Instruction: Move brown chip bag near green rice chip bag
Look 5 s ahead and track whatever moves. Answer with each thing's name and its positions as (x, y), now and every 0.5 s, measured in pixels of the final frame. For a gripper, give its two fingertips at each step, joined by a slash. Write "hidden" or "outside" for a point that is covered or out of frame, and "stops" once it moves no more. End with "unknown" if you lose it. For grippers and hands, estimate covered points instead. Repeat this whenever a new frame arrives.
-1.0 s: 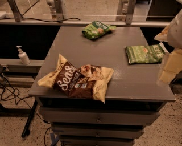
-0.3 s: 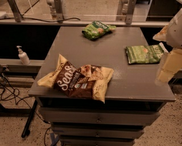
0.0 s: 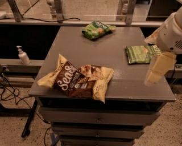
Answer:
brown Sea Salt chip bag: (79, 80) (79, 80) (79, 80) (79, 80) (79, 80) (78, 80) (78, 80) (83, 77) (91, 70) (102, 61) (105, 61)
robot gripper: (148, 84)/(145, 41) (125, 85)/(127, 48) (106, 84)/(113, 55) (96, 84)/(106, 58) (91, 85)/(102, 61) (89, 84)/(97, 65) (90, 80)/(94, 72) (97, 69)/(99, 65) (103, 57)/(104, 54) (111, 45)/(113, 43) (114, 45)/(116, 43)

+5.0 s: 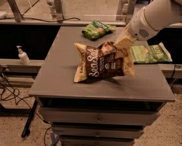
brown Sea Salt chip bag: (105, 61) (121, 50) (135, 33) (136, 22) (136, 17) (131, 21) (124, 26) (117, 29) (113, 31) (113, 32) (114, 32)
green Dang rice chip bag: (97, 30) (97, 30) (97, 30) (97, 30) (97, 30) (97, 30) (93, 29) (89, 29) (87, 29) stops
robot gripper: (114, 45)/(116, 43) (129, 34)/(131, 32) (143, 19)/(145, 16) (146, 10)/(147, 8) (145, 5)/(146, 3) (139, 11)/(140, 9) (132, 17)/(133, 15) (126, 22)/(127, 20) (122, 24)/(124, 22) (121, 27)/(124, 21) (120, 30)/(125, 21)

